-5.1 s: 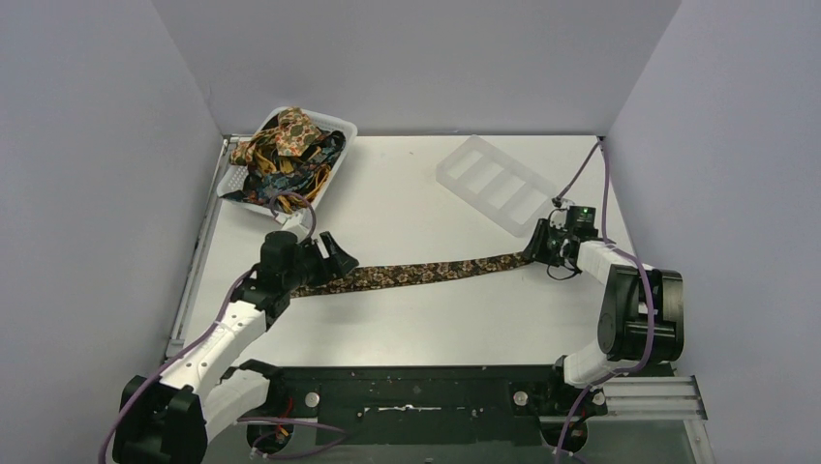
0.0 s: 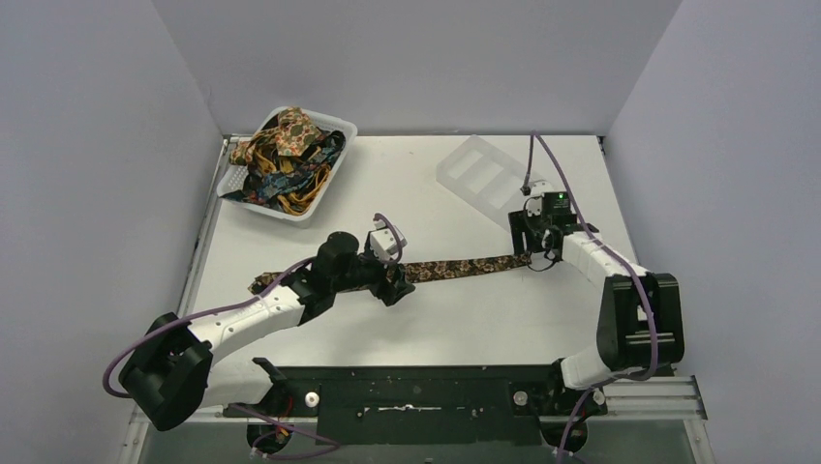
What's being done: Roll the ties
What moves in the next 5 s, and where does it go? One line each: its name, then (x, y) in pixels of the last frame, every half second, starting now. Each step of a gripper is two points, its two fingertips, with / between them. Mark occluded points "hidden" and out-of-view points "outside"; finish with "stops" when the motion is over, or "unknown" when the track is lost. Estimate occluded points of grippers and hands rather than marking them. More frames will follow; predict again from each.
robot's left gripper: (399, 265)/(415, 286) (397, 273)/(412, 295) (395, 274)/(409, 297) (393, 274)/(408, 297) (384, 262)/(404, 281) (372, 256)/(394, 270) (364, 254)/(387, 266) (373, 258)/(394, 270) (430, 255)/(445, 255) (454, 267)/(466, 263) (451, 266)/(462, 261)
robot's right gripper: (518, 245)/(544, 240) (518, 246)/(535, 240) (518, 259)/(528, 256) (524, 252)/(527, 251) (507, 235)/(510, 234) (467, 250)/(470, 249) (452, 264)/(462, 260) (449, 240)/(467, 237) (498, 243)/(518, 249) (490, 248)/(507, 253) (484, 252)/(500, 257)

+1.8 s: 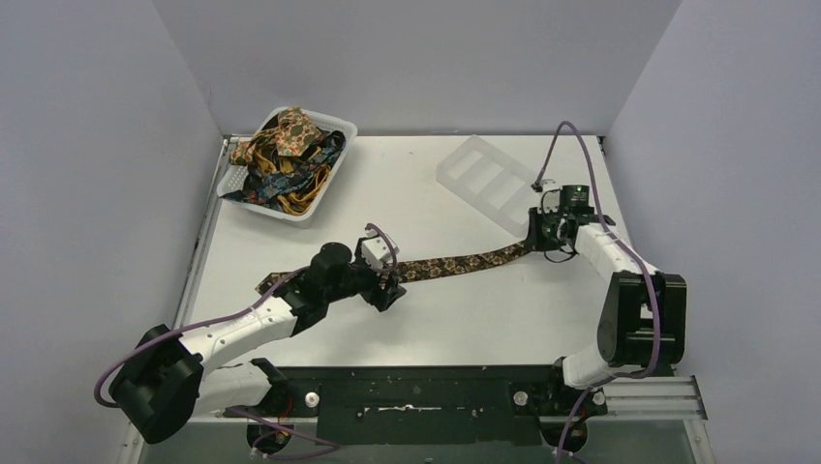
robot's left gripper: (388, 268)/(405, 289) (378, 258)/(400, 274) (365, 254)/(388, 267) (366, 255)/(388, 267) (405, 261)/(424, 269) (451, 263)/(464, 259) (447, 268)/(461, 263) (451, 268)/(459, 265) (451, 264)/(459, 261) (457, 261)/(458, 260) (453, 257)/(454, 257)
robot's right gripper: (525, 245)/(528, 245) (484, 241)/(487, 240) (458, 258)/(461, 256) (441, 258)/(456, 253) (497, 227)/(519, 231) (493, 246)/(511, 251) (487, 250)/(503, 254) stops

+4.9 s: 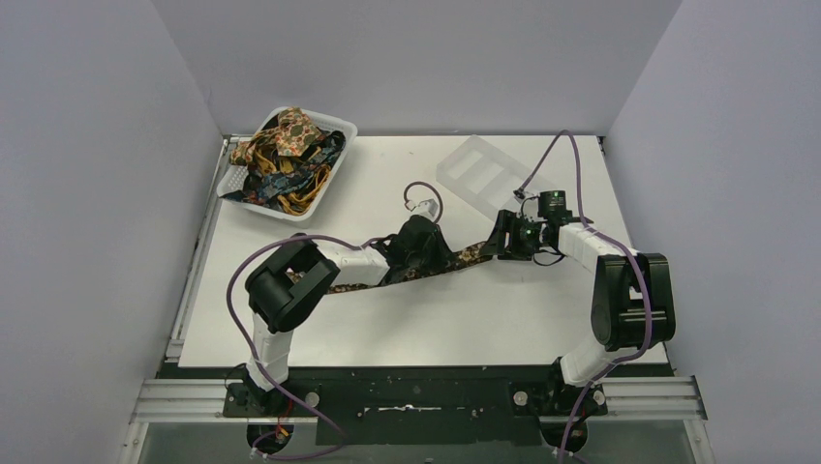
robot's left gripper: (454, 258)/(455, 258) (450, 257)/(452, 257) (446, 262)/(448, 262) (449, 257)/(451, 258) (446, 253)/(449, 254) (443, 255)/(448, 256) (442, 254)/(448, 255) (432, 245)/(446, 248) (402, 261)/(420, 265) (393, 255)/(411, 258) (385, 255)/(404, 256)
robot's right gripper: (482, 252)/(498, 256) (480, 251)/(496, 255) (475, 253)/(490, 256) (474, 253)/(487, 255) (473, 252)/(486, 255) (473, 251)/(484, 253) (474, 251)/(480, 252) (479, 242)/(483, 243) (493, 240)/(498, 242) (498, 226)/(503, 227) (483, 232)/(487, 231)

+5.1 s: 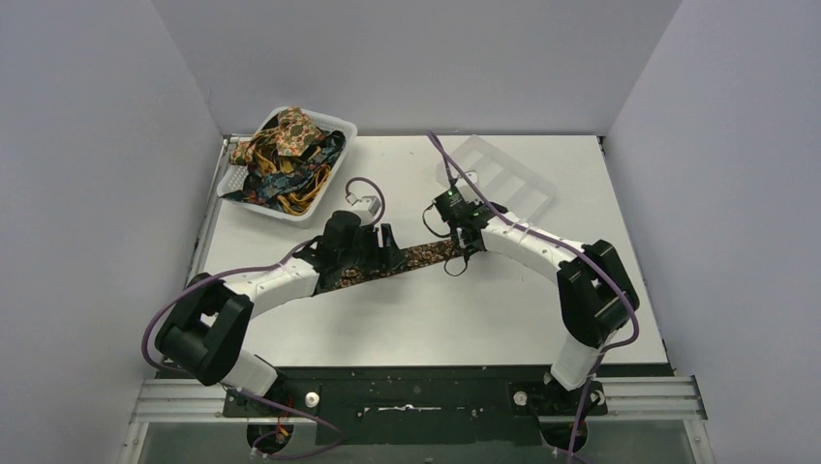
brown floral tie: (387, 265) (383, 264) (380, 265) (385, 264) (402, 259) (402, 259) (402, 259) (403, 262) (408, 272) stops
robot's left gripper: (385, 254)/(403, 256) (383, 255)/(402, 257) (367, 253)/(386, 252) (352, 246)/(372, 243) (392, 240)/(413, 244) (429, 232)/(448, 242) (421, 226)/(439, 230) (434, 245)/(444, 249) (441, 259)/(454, 267) (465, 247)/(480, 276) (486, 246)/(494, 280)
robot's right gripper: (483, 232)/(487, 231) (488, 221)/(492, 220) (476, 231)/(480, 229) (442, 249)/(465, 236) (484, 215)/(512, 218) (499, 246)/(519, 257) (500, 247)/(519, 258) (500, 245)/(522, 259) (523, 244)/(550, 270) (522, 254)/(549, 280) (543, 254)/(563, 283)

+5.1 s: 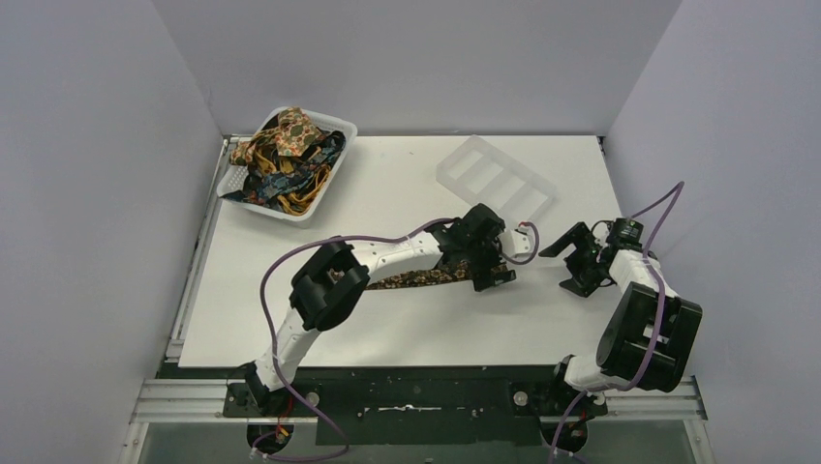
robot's left gripper: (490, 250)/(497, 285) (491, 249)/(497, 282) (495, 259)/(497, 276) (497, 264)/(499, 276) (494, 249)/(500, 276) (498, 253)/(501, 269) (492, 242)/(499, 269) (475, 225)/(491, 257) (466, 246)/(481, 257) (468, 251)/(480, 253) (468, 269)/(481, 269)
robot's right gripper: (541, 253)/(561, 283) (539, 253)/(560, 282) (540, 253)/(560, 283) (537, 254)/(557, 282) (534, 254)/(553, 283) (533, 255)/(552, 283) (521, 254)/(541, 279) (510, 246)/(529, 261) (497, 248)/(513, 256) stops

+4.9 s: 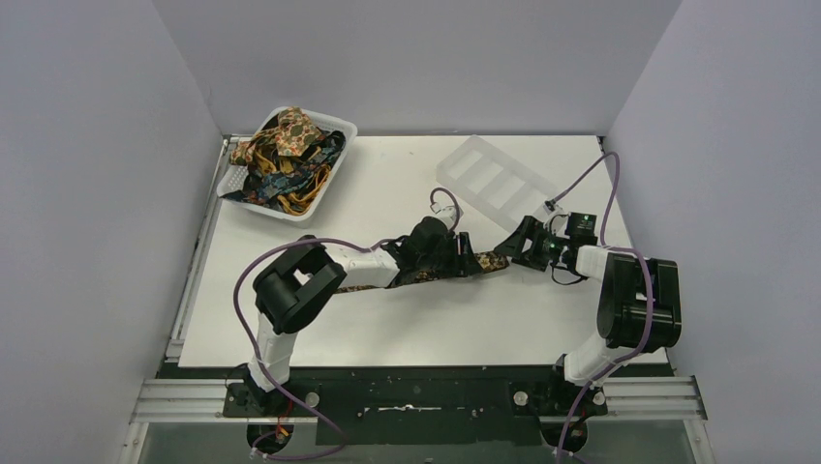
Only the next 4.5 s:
brown floral tie: (410, 272) (410, 272) (410, 270) (409, 268) (410, 268) (410, 267) (409, 267) (399, 268) (392, 270) (389, 270)
robot's left gripper: (468, 269)/(481, 269) (472, 267)/(480, 267) (477, 259)/(482, 259) (469, 252)/(473, 252) (469, 260)/(475, 259) (466, 257)/(474, 257) (460, 254)/(473, 254) (435, 260)/(448, 262) (411, 271)/(425, 272) (402, 286)/(417, 287)
robot's right gripper: (495, 250)/(512, 258) (494, 251)/(511, 260) (493, 251)/(510, 260) (493, 250)/(511, 260) (489, 249)/(506, 257) (488, 248)/(503, 254) (488, 241)/(506, 247) (474, 246)/(492, 248) (462, 264)/(482, 267) (476, 256)/(499, 262)

